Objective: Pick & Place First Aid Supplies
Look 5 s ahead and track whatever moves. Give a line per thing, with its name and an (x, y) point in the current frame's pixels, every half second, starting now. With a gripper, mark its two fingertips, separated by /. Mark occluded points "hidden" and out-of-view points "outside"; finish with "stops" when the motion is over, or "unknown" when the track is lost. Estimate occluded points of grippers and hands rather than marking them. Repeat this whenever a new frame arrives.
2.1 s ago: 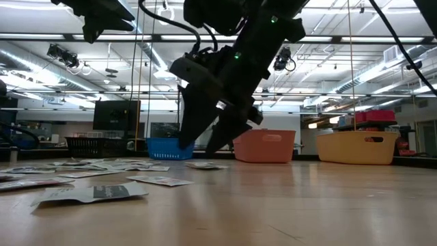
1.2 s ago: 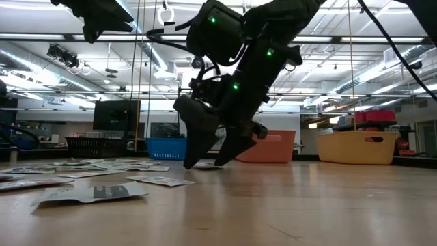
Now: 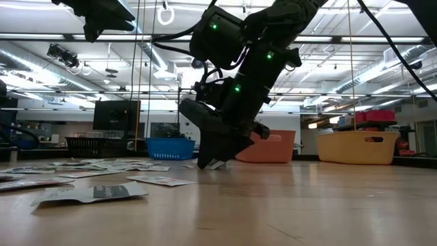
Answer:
small white packet: (211, 164) (213, 163) (214, 151) (221, 116) (234, 76) (252, 58) (258, 73) (265, 107) hidden hidden hidden
robot's left gripper: (134, 29)/(134, 21) (134, 29)/(134, 20) (136, 24)/(137, 15) (139, 18)/(139, 9) (139, 16)/(140, 7) (139, 14)/(139, 4) (139, 17)/(140, 7) (139, 20)/(141, 12) (139, 23)/(141, 15) (139, 21)/(141, 13) (142, 25)/(144, 17)
robot's right gripper: (202, 173)/(216, 172) (205, 166)/(215, 166) (207, 155)/(214, 155) (215, 113)/(220, 114) (232, 75)/(235, 77) (253, 54)/(256, 55) (259, 69)/(261, 70) (264, 107)/(266, 108) (264, 114)/(269, 116) (252, 106)/(257, 111) (240, 90)/(246, 102)

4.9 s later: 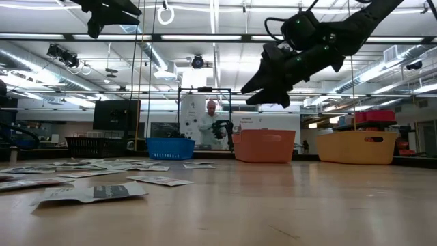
robot's left gripper: (140, 23)/(142, 15) (149, 33)/(150, 24) (150, 35)/(151, 27) (154, 37)/(154, 28) (153, 34)/(153, 24) (150, 25)/(148, 13) (148, 20)/(145, 8) (151, 40)/(150, 31) (155, 71)/(154, 59) stops
robot's right gripper: (241, 91)/(246, 102) (239, 84)/(243, 99) (241, 75)/(239, 90) (248, 29)/(245, 52) (261, 10)/(260, 33) (264, 4)/(264, 27) outside/(269, 22) (269, 0)/(270, 24) (274, 19)/(274, 40) (275, 30)/(275, 35) (270, 13)/(270, 13)

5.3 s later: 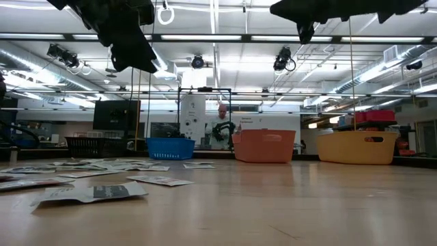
robot's left gripper: (156, 71)/(155, 59) (156, 71)/(155, 59) (155, 71)/(155, 60) (155, 71)/(155, 59) (155, 71)/(155, 59) (155, 71)/(155, 59) (155, 71)/(155, 59) (155, 71)/(155, 59) (171, 54)/(171, 40) (170, 35)/(168, 19) (152, 21)/(140, 4)
robot's right gripper: (271, 10)/(271, 10) (292, 21)/(292, 22) (339, 12)/(339, 13) (370, 7)/(370, 7) outside outside stops

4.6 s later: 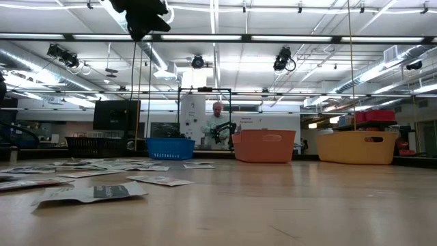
robot's left gripper: (169, 30)/(166, 14) (144, 16)/outside (91, 24)/(66, 2) (50, 25)/outside (52, 47)/(25, 25) (83, 63)/(67, 53) (80, 90)/(64, 84) (63, 131)/(46, 132) (55, 150)/(40, 159) (57, 161)/(44, 171) (73, 139)/(67, 143)

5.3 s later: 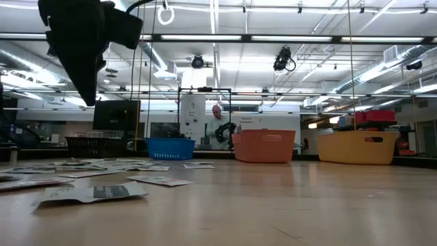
pale green packet: (84, 167) (84, 167) (84, 167) (84, 167) (84, 167) (84, 167) (83, 167) (81, 166) (86, 159) (126, 127) (165, 96)
white printed packet: (29, 170) (29, 170) (29, 170) (29, 170) (29, 170) (29, 170) (28, 170) (26, 170) (21, 168) stops
robot's left gripper: (92, 106)/(91, 103) (82, 136)/(75, 130) (73, 157)/(66, 153) (68, 169)/(65, 169) (66, 170)/(60, 171) (64, 175)/(58, 178) (66, 170)/(62, 173) (59, 169)/(54, 171) (55, 167)/(51, 169) (75, 128)/(71, 127) (155, 82)/(155, 82)

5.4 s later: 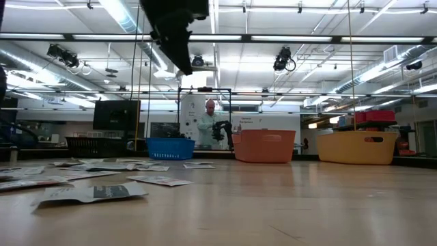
pale green packet: (197, 70) (219, 54) (242, 38) (247, 33) stops
robot's left gripper: (188, 74)/(190, 75) (225, 58)/(228, 58) (238, 43)/(242, 42) (239, 41)/(242, 40) (239, 39)/(242, 38) (239, 38)/(242, 38) (240, 38)/(243, 37) (241, 37)/(244, 36) (242, 37)/(244, 36) (240, 40)/(243, 39) (240, 40)/(243, 39)
robot's right gripper: outside outside outside outside outside outside (258, 15)/(265, 33) (248, 10)/(257, 36) (250, 10)/(256, 35) (252, 17)/(256, 33) (254, 25)/(255, 30)

